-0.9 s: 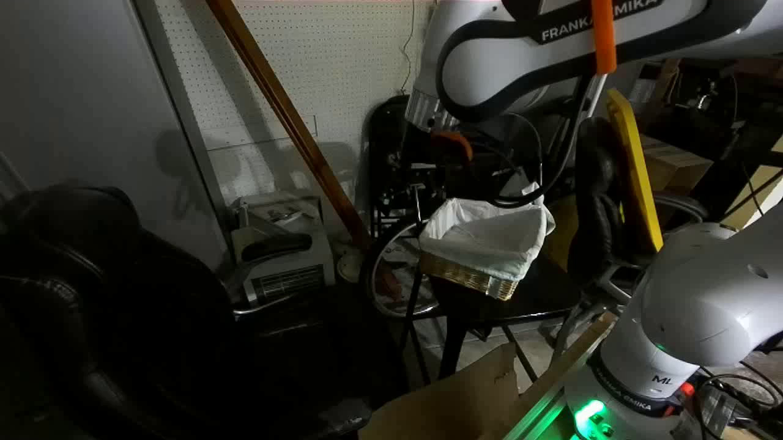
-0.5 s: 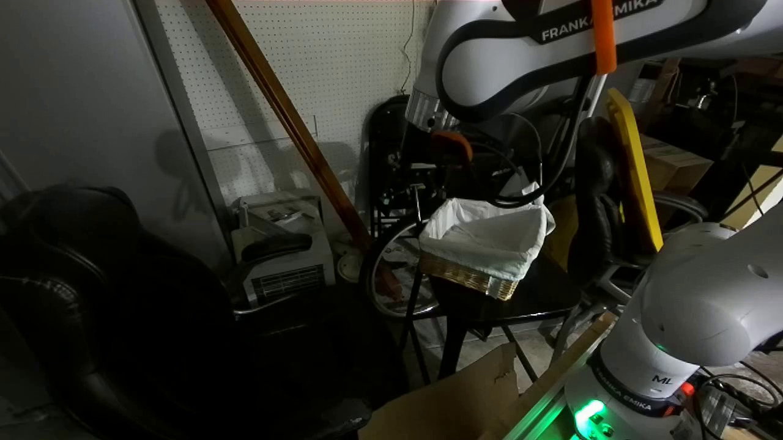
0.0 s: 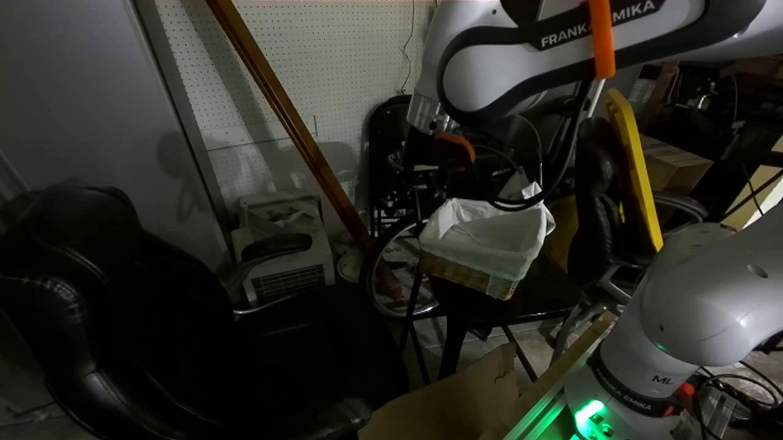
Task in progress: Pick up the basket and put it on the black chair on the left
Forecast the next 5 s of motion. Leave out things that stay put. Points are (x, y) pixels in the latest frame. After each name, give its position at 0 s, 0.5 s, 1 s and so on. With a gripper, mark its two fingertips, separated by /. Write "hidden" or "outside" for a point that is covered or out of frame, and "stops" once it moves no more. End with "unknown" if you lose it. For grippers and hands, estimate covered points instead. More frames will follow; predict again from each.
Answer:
white-lined wicker basket: (482, 247) (482, 247) (482, 247) (482, 247) (480, 249) (479, 251) (462, 251) (430, 251) (405, 251) (387, 253) (343, 267)
gripper: (425, 206)/(391, 214) (451, 207)/(426, 221) (464, 214)/(443, 230) (468, 233)/(451, 252) (467, 252)/(456, 267) (464, 261)/(460, 266) (449, 253)/(447, 257) (428, 261)/(426, 266) (385, 276)/(385, 283) (383, 277)/(383, 284) (356, 279)/(358, 285)

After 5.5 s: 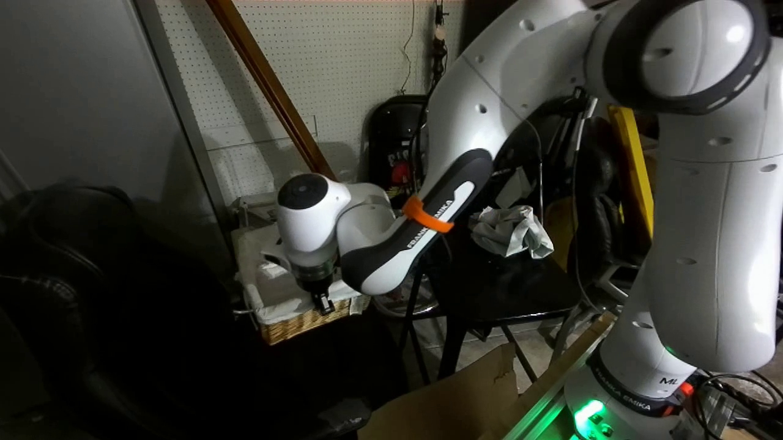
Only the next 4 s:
white-lined wicker basket: (301, 280) (280, 313) (279, 327) (281, 340) (287, 354) (292, 362) stops
gripper: (319, 301)/(321, 306) (298, 333)/(300, 338) (293, 356)/(296, 361) (295, 362)/(297, 367) (298, 361)/(303, 372) (277, 341)/(288, 367) (270, 300)/(277, 330) (301, 282)/(301, 311) (356, 262)/(355, 288)

